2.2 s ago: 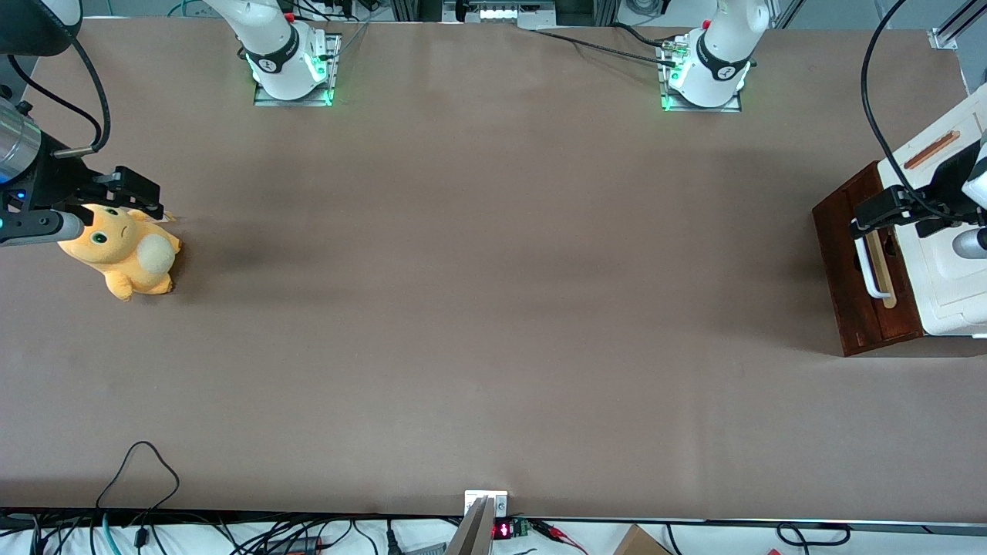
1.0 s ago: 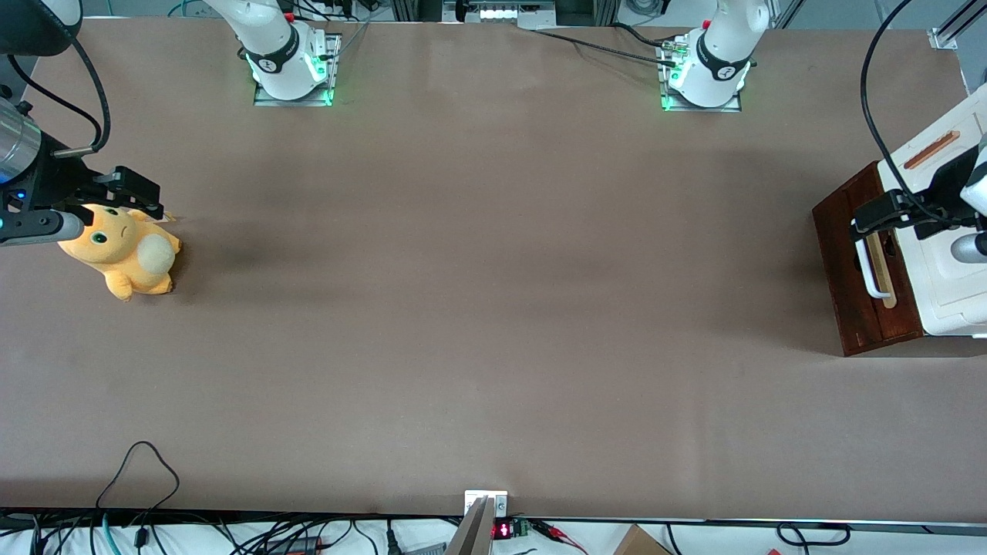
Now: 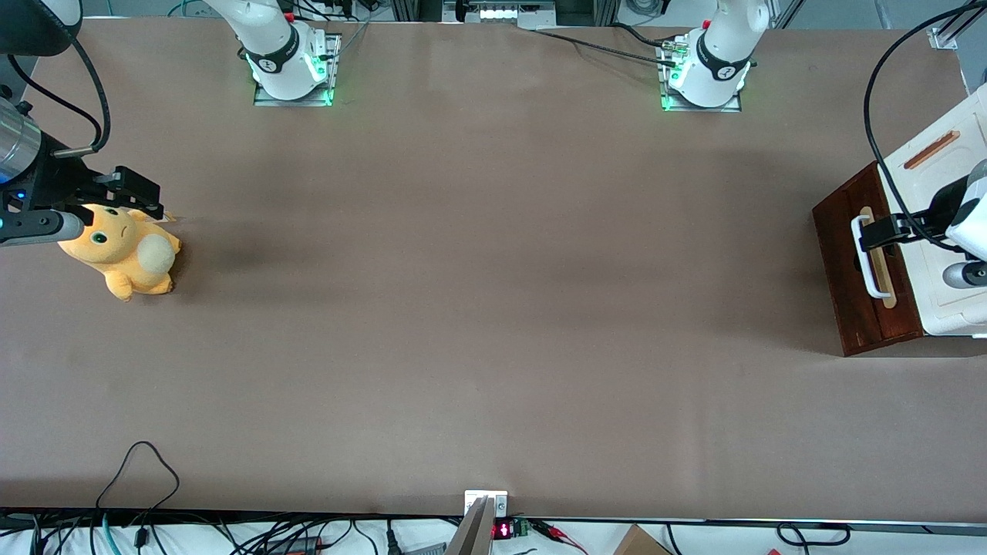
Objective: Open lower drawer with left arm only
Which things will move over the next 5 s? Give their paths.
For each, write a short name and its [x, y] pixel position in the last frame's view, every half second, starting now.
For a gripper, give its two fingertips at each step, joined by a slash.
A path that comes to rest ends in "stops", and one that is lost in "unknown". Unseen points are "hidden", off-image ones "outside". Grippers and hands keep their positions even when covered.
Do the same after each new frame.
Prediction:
gripper: [864, 245]/[928, 238] [846, 244]/[912, 237] [838, 239]/[899, 231] [840, 244]/[895, 238] [828, 244]/[872, 236] [830, 244]/[868, 237] [831, 250]/[866, 245] [831, 253]/[865, 247] [844, 258]/[879, 254] [850, 259]/[884, 255] [857, 257]/[888, 253]

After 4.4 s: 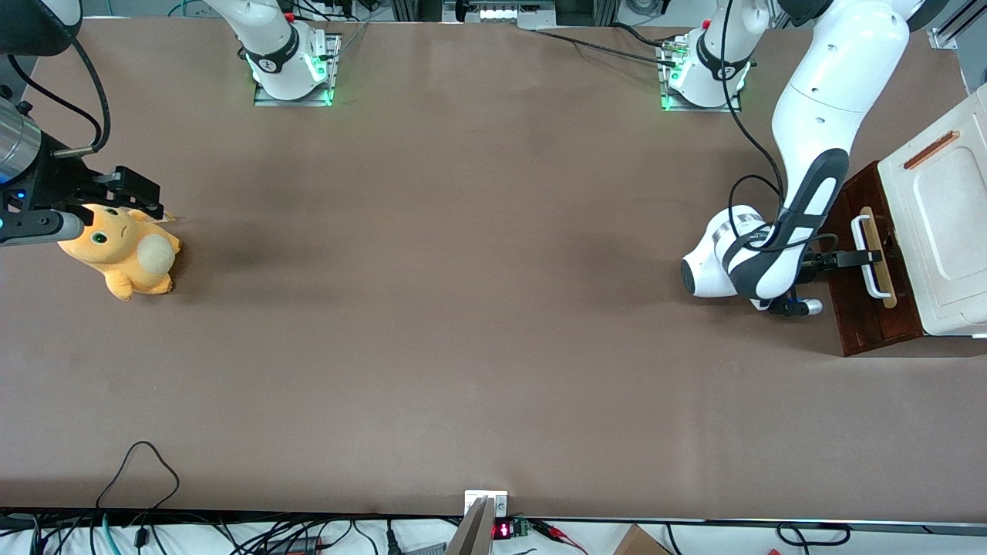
gripper: [848, 259]/[882, 255] [856, 257]/[888, 253] [858, 257]/[888, 253] [863, 256]/[889, 253] [866, 255]/[889, 253] stops

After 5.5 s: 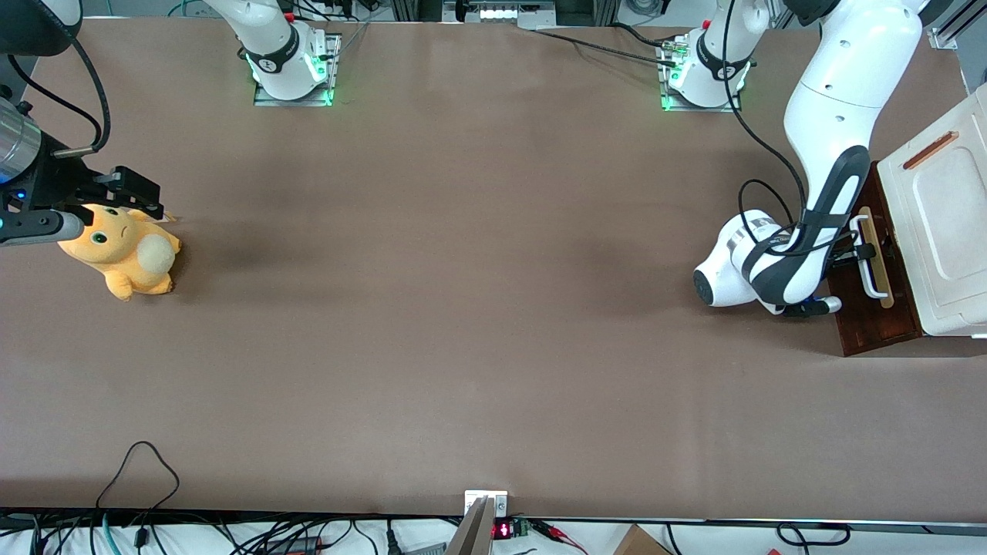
wooden drawer with white handle: [927, 256] [924, 256] [916, 256] [907, 256] [896, 256] [887, 256] [879, 256] [874, 256] stops
gripper: [870, 251]/[878, 249] [869, 251]/[877, 249] [859, 250]/[867, 249] [852, 251]/[860, 249] [839, 250]/[847, 248] [830, 250]/[838, 248] [822, 250]/[830, 248] [814, 249]/[822, 247] [812, 248]/[819, 246] [798, 245]/[817, 239] [783, 247]/[819, 236]

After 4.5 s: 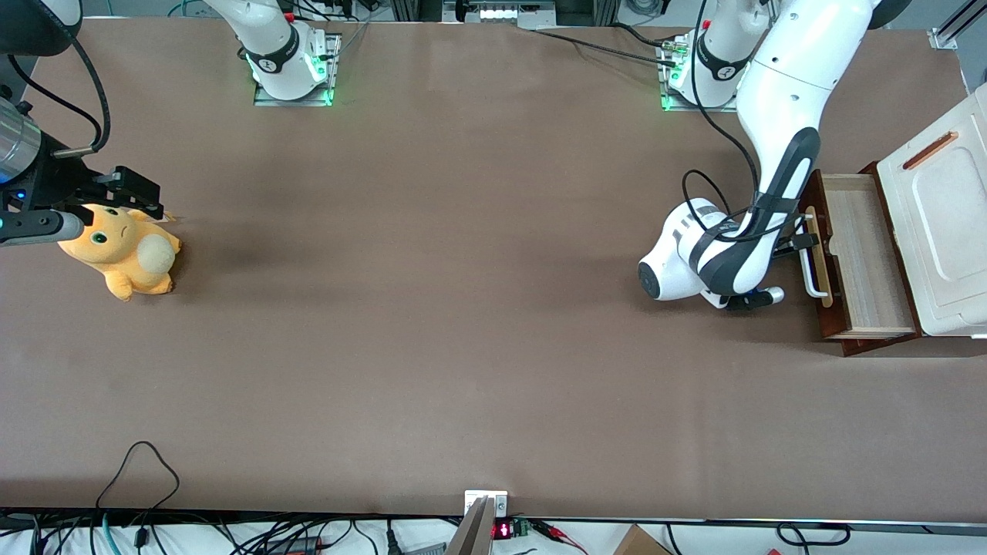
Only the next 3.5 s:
gripper: [796, 245]/[817, 239] [782, 247]/[818, 236] [769, 259]/[813, 244] [804, 256]/[863, 239] [856, 243]/[919, 228] [888, 235]/[950, 230] [826, 244]/[889, 247] [838, 242]/[897, 242]

